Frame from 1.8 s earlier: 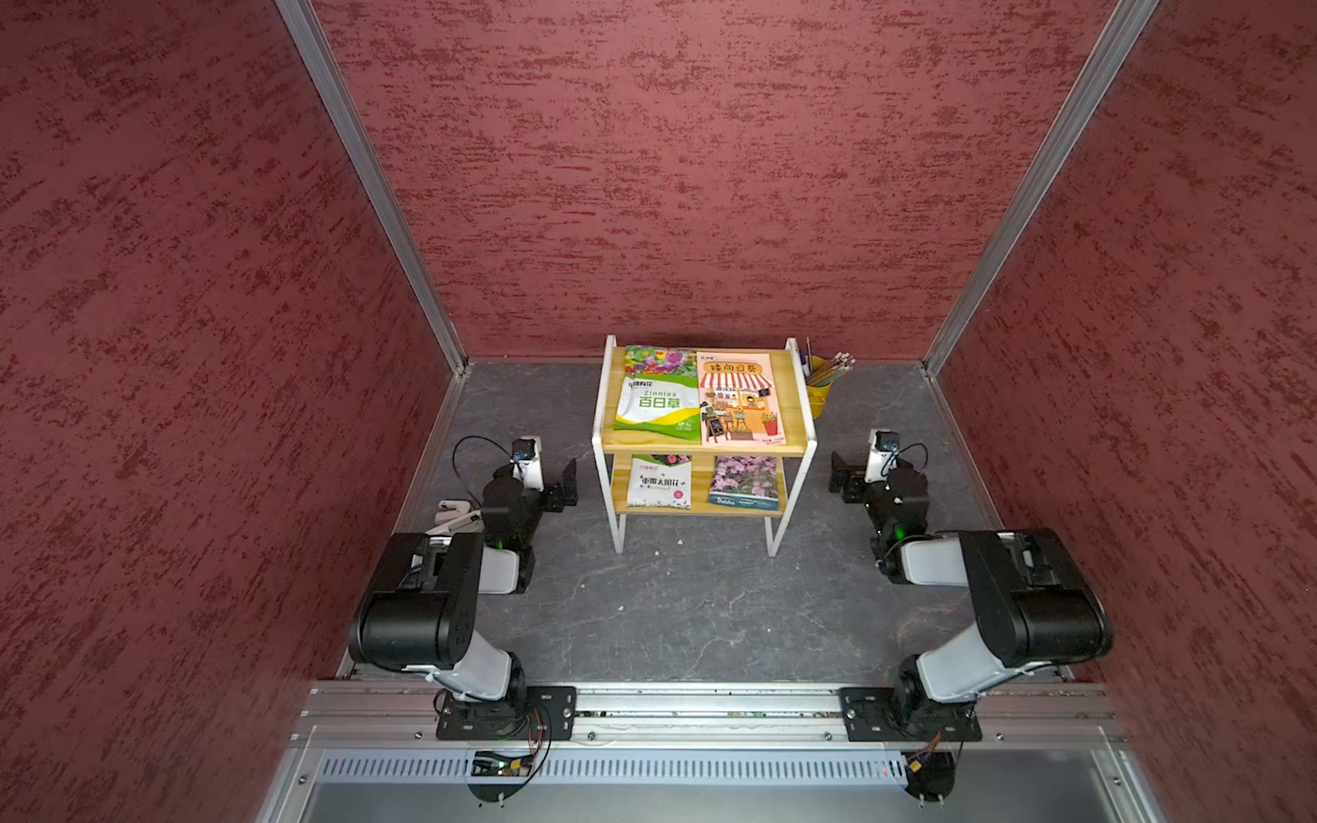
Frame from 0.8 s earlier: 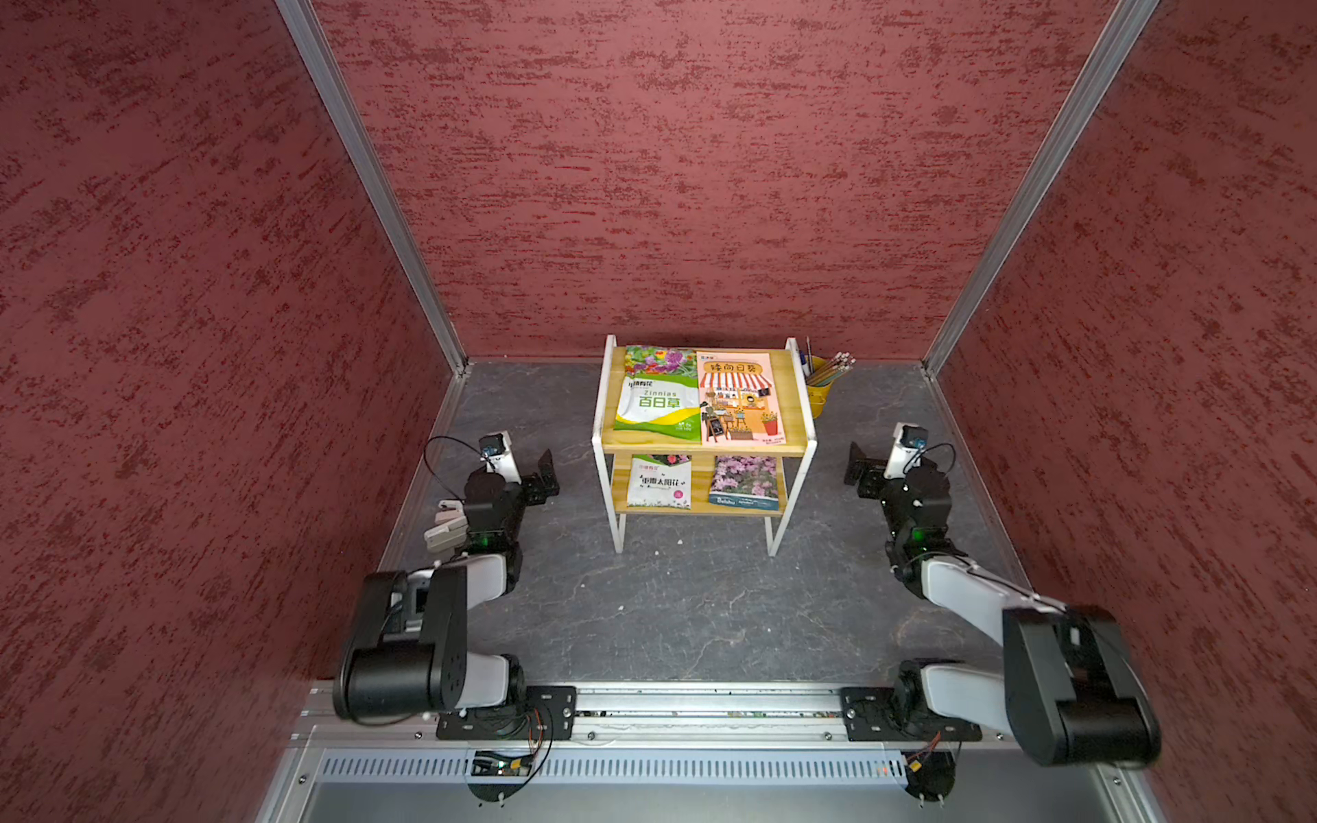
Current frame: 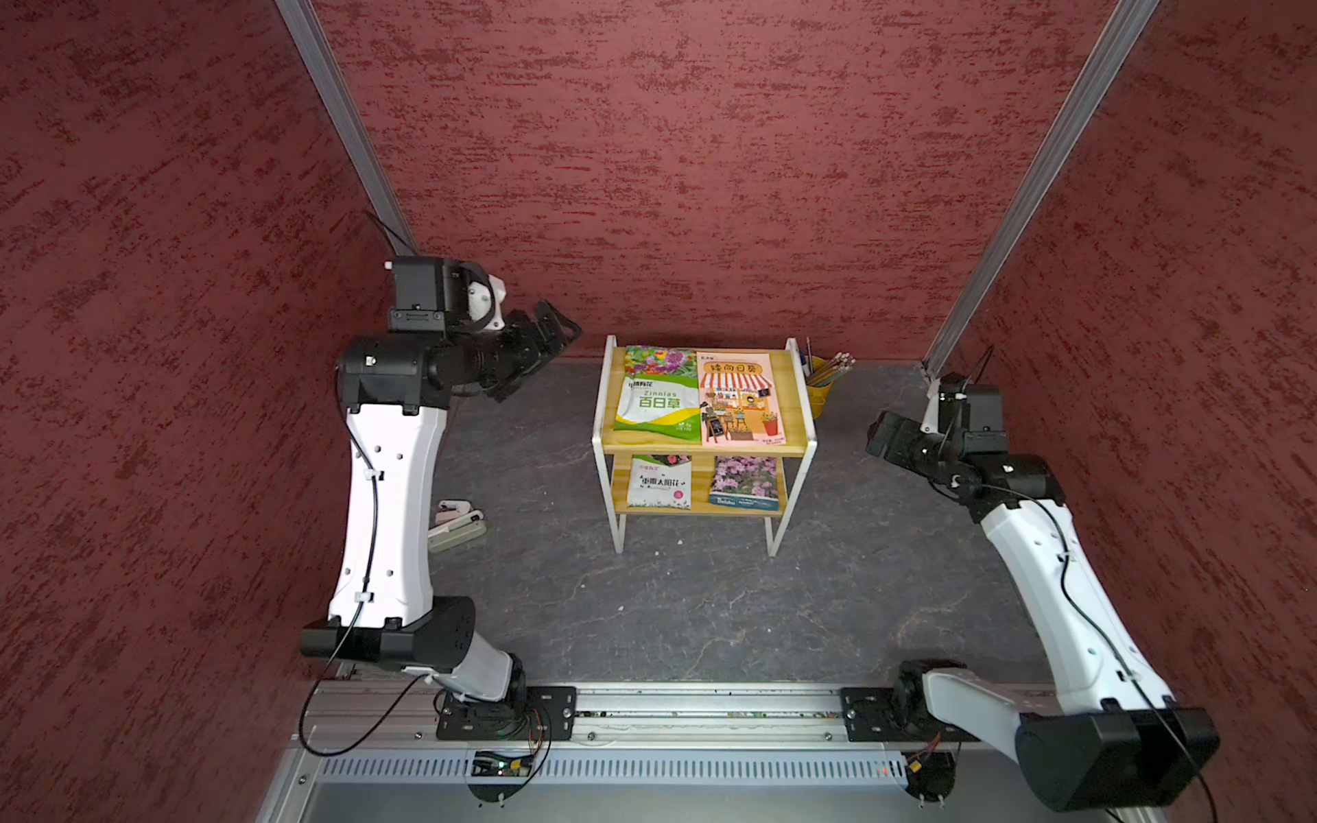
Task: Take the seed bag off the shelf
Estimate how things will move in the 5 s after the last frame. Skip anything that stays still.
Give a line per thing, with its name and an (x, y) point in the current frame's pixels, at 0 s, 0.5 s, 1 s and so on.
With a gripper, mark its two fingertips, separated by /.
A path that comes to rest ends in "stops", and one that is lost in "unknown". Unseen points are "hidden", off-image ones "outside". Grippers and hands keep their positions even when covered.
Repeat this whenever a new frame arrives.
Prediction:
robot's left gripper: (534, 367)/(577, 330) (581, 445)/(636, 418) (582, 444)/(640, 423) (592, 405)/(647, 382) (599, 400)/(653, 381) (599, 418)/(655, 401) (593, 421)/(650, 403) (587, 424)/(643, 407) (567, 421)/(623, 398) (530, 457)/(577, 411) (626, 480)/(664, 432)
robot's right gripper: (872, 429)/(925, 451) (867, 446)/(918, 470) (862, 455)/(912, 480) (857, 464)/(905, 489) (854, 471)/(902, 497) stops

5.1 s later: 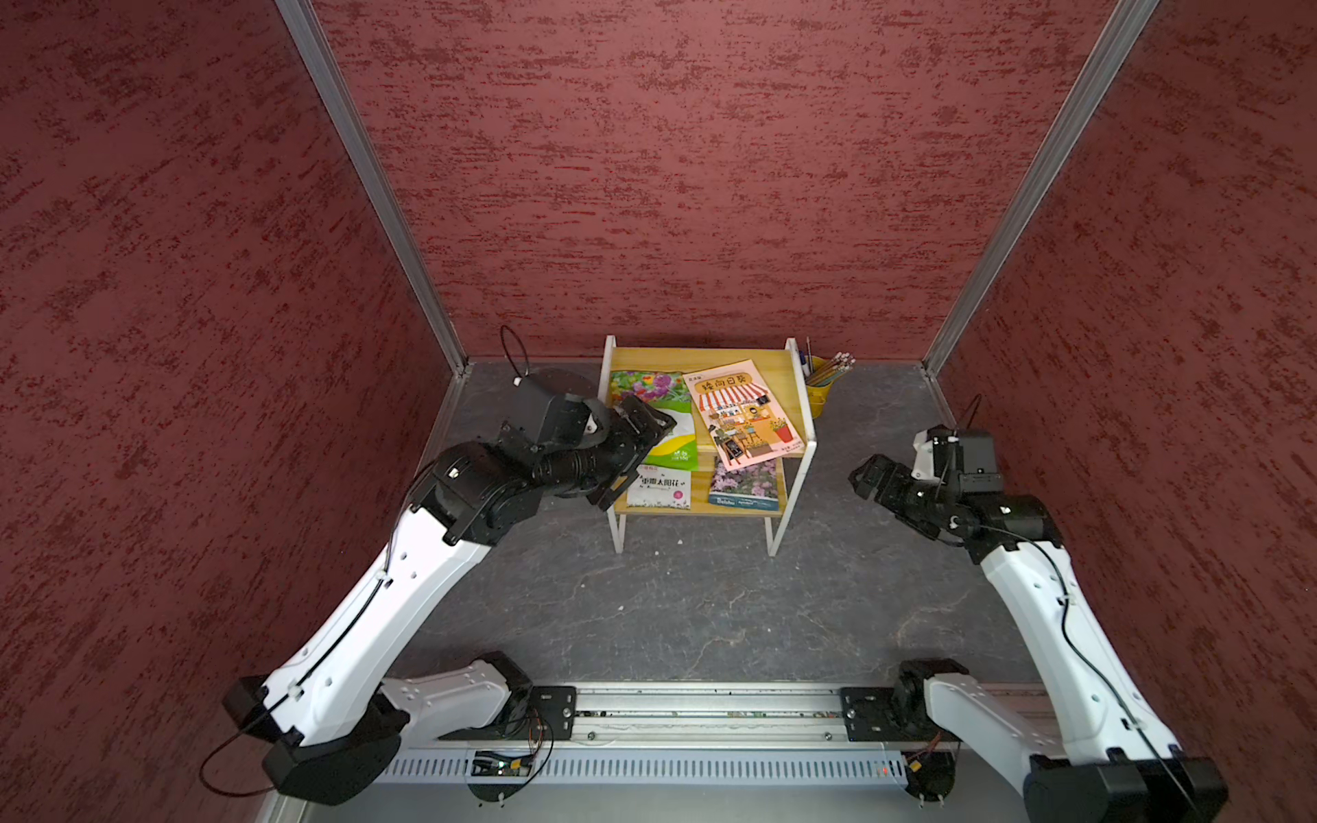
green seed bag: (652, 418) (658, 416) (661, 414) (664, 410) (638, 387) (581, 362) (554, 412) (550, 456) stops
robot's left gripper: (637, 471)/(673, 423) (644, 463)/(667, 429) (647, 463)/(656, 450) (652, 451)/(653, 450) (629, 419)/(630, 418) (581, 348)/(581, 348) (545, 397)/(545, 397) (539, 461)/(540, 459) (497, 508)/(528, 466) (487, 419)/(523, 377) (517, 423)/(558, 386)
robot's right gripper: (851, 476)/(897, 505) (850, 479)/(895, 509) (849, 478)/(893, 507) (847, 475)/(890, 505) (846, 475)/(889, 504) (845, 474)/(887, 504) (841, 475)/(884, 505) (830, 479)/(873, 509) (828, 477)/(871, 506) (843, 417)/(889, 445) (870, 379)/(914, 407)

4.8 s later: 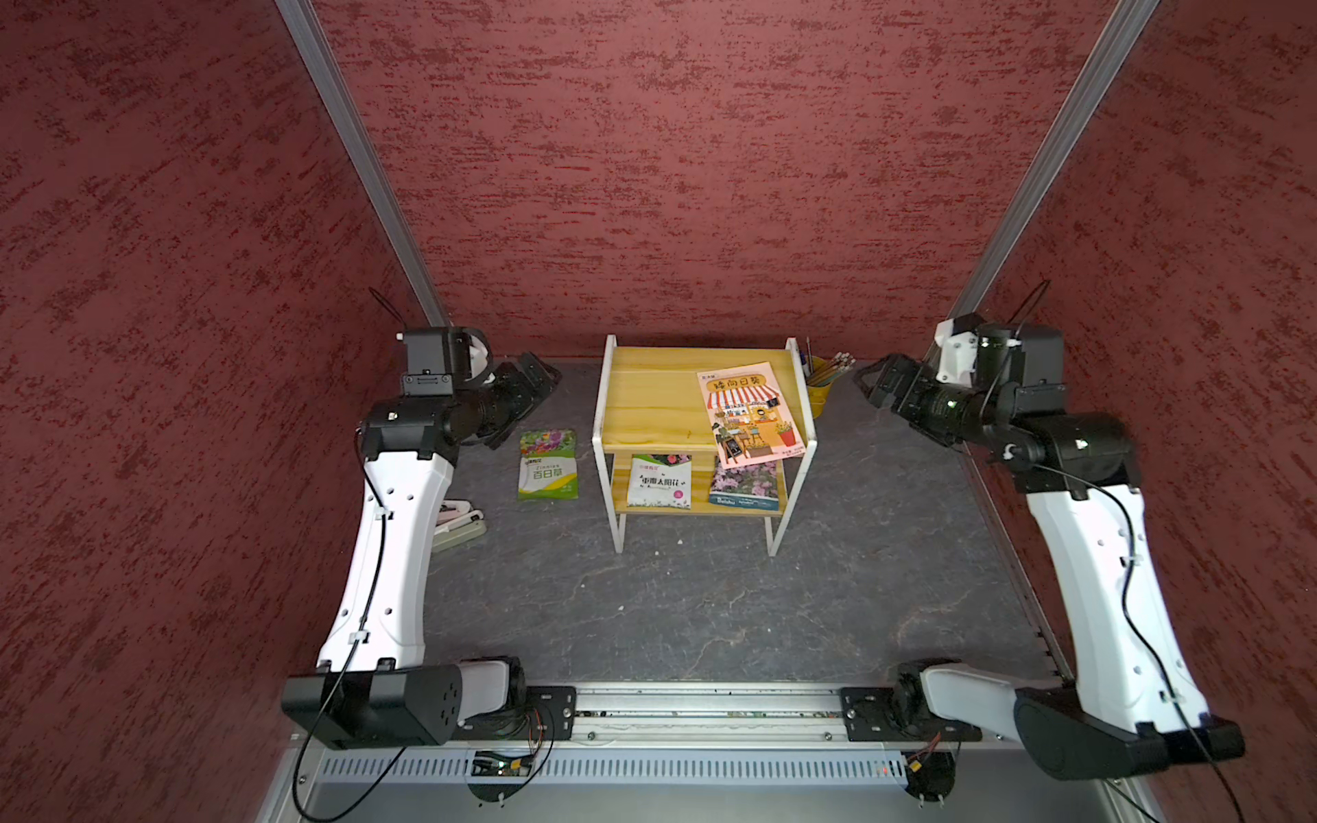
orange-pink illustrated seed bag: (749, 416) (749, 416) (749, 416) (748, 415) (744, 411) (738, 407) (734, 398) (729, 387) (748, 364) (828, 337) (871, 380)
robot's left gripper: (520, 414)/(558, 375) (517, 437)/(559, 401) (526, 442)/(570, 408) (529, 455)/(572, 420) (531, 460)/(574, 425) (534, 466)/(576, 432) (535, 467)/(577, 432) (537, 474)/(578, 440) (537, 475)/(578, 441) (532, 475)/(573, 439) (520, 483)/(560, 446)
robot's right gripper: (856, 376)/(902, 405) (863, 412)/(893, 443) (809, 458)/(835, 491) (744, 450)/(778, 480) (728, 433)/(758, 461) (720, 427)/(746, 455) (724, 412)/(739, 432) (729, 417)/(730, 418) (751, 420)/(751, 421) (836, 361)/(836, 362) (880, 409)/(880, 410)

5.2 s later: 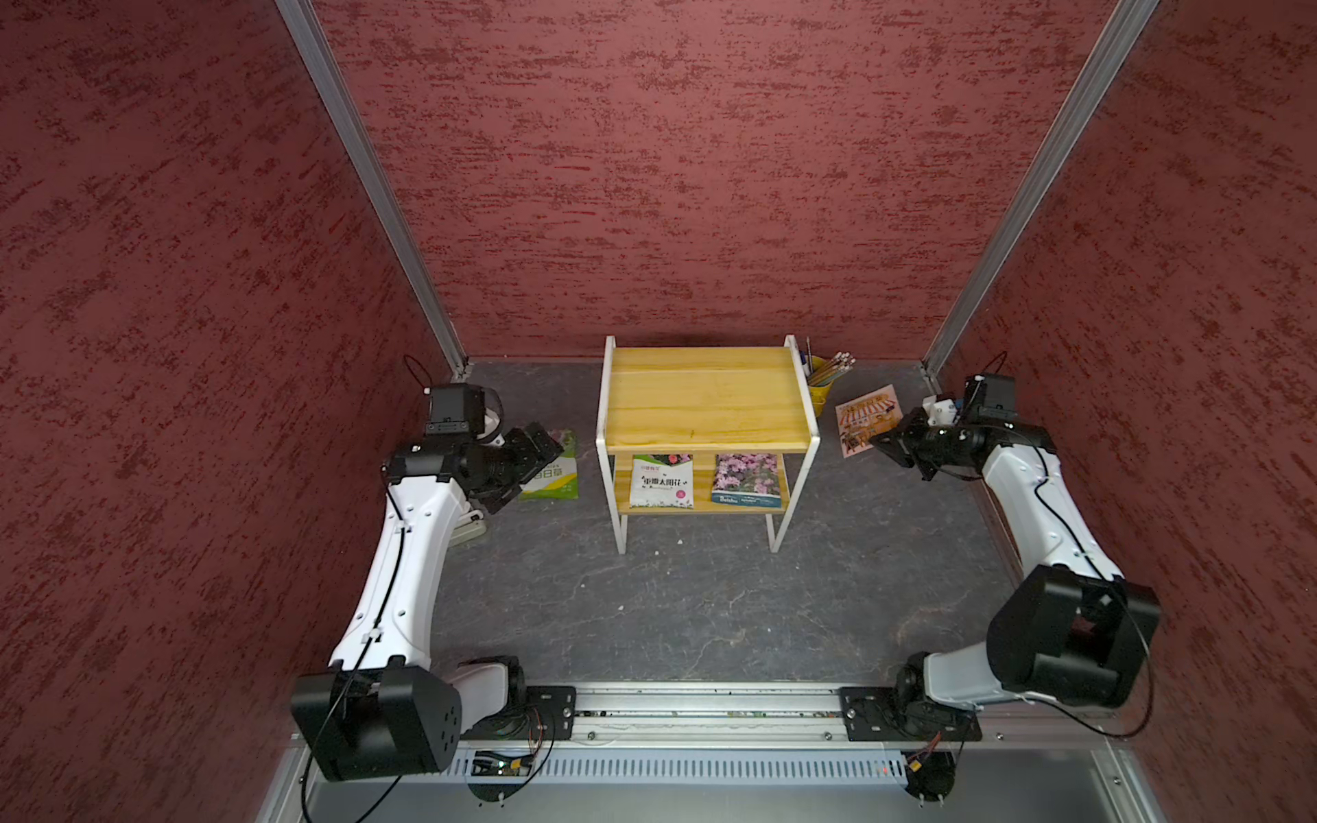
orange-pink illustrated seed bag: (870, 420) (857, 456) (852, 471) stops
robot's left gripper: (520, 487)/(561, 450) (547, 493)/(588, 458) (571, 468)/(611, 438) (596, 472)/(639, 449) (609, 477)/(651, 455) (608, 491)/(652, 471) (604, 499)/(649, 477) (601, 498)/(646, 475) (601, 495)/(645, 471) (592, 482)/(633, 454) (551, 490)/(591, 456)
robot's right gripper: (874, 440)/(875, 441) (856, 479)/(884, 508) (877, 486)/(920, 519) (870, 494)/(908, 536) (864, 511)/(900, 555) (862, 519)/(898, 563) (851, 522)/(889, 564) (846, 523)/(885, 564) (840, 520)/(879, 560) (839, 518)/(877, 556) (840, 568)/(879, 602)

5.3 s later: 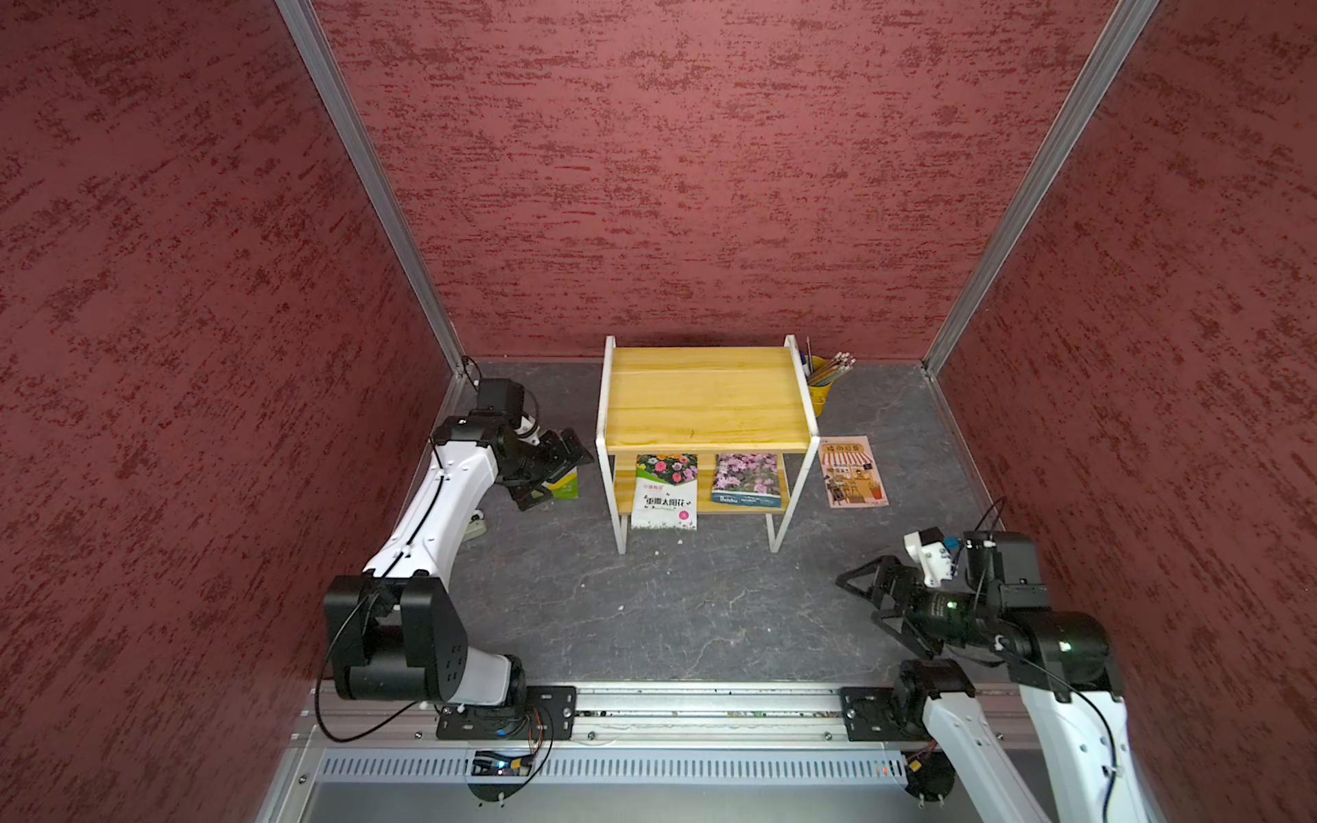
white seed bag with colorful flowers: (665, 490) (665, 490) (665, 490) (665, 490) (665, 490) (660, 487) (666, 491) (683, 507) (699, 545) (703, 576) (702, 580)
robot's left gripper: (552, 493)/(592, 460) (557, 496)/(597, 464) (555, 508)/(596, 475) (553, 508)/(595, 477) (551, 504)/(594, 474) (554, 506)/(597, 477) (555, 507)/(599, 478) (555, 506)/(599, 477) (559, 522)/(602, 493) stops
robot's right gripper: (837, 582)/(871, 618) (764, 572)/(810, 589) (700, 559)/(746, 569) (679, 528)/(716, 541) (660, 522)/(689, 533) (662, 512)/(678, 518) (666, 511)/(666, 512) (699, 533)/(700, 533) (731, 602)/(732, 603) (725, 609)/(726, 610) (738, 588)/(769, 609)

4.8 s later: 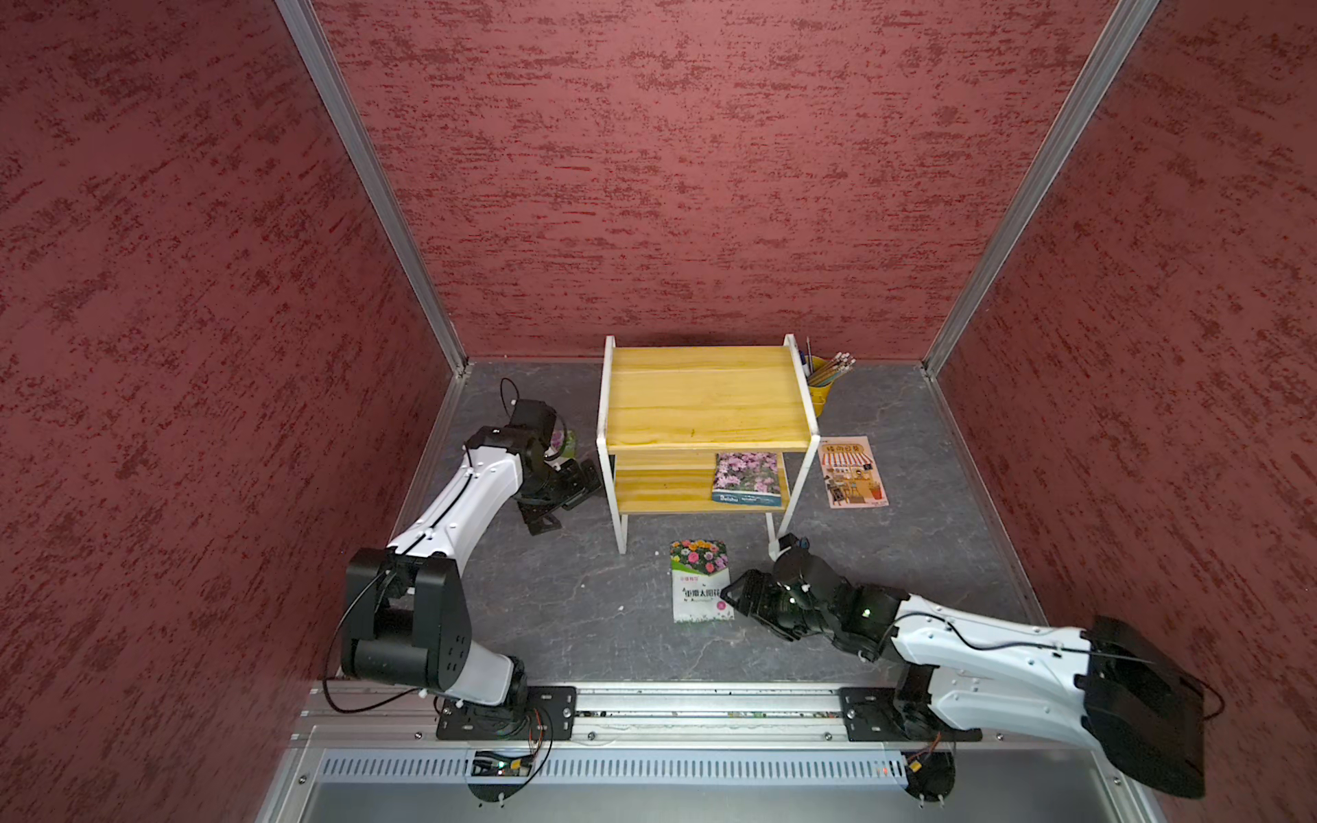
purple flower seed bag: (747, 471) (747, 471) (747, 471) (747, 471) (740, 467) (732, 457) (727, 428) stops
wooden shelf with white frame: (706, 430) (706, 430) (706, 430) (706, 430) (698, 425) (689, 415) (686, 390) stops
robot's left gripper: (561, 524)/(605, 495) (559, 525)/(604, 495) (559, 509)/(604, 480) (551, 527)/(599, 499) (560, 562)/(611, 539) (580, 532)/(629, 509) (586, 495)/(632, 473) (580, 504)/(627, 482) (586, 511)/(633, 488) stops
robot's right gripper: (722, 595)/(750, 613) (763, 584)/(795, 606) (766, 562)/(806, 580) (756, 535)/(794, 551) (747, 524)/(783, 539) (731, 505)/(766, 519) (726, 462)/(759, 478) (749, 470)/(784, 488) (780, 449)/(812, 475) (758, 412)/(786, 436) (746, 415)/(772, 439)

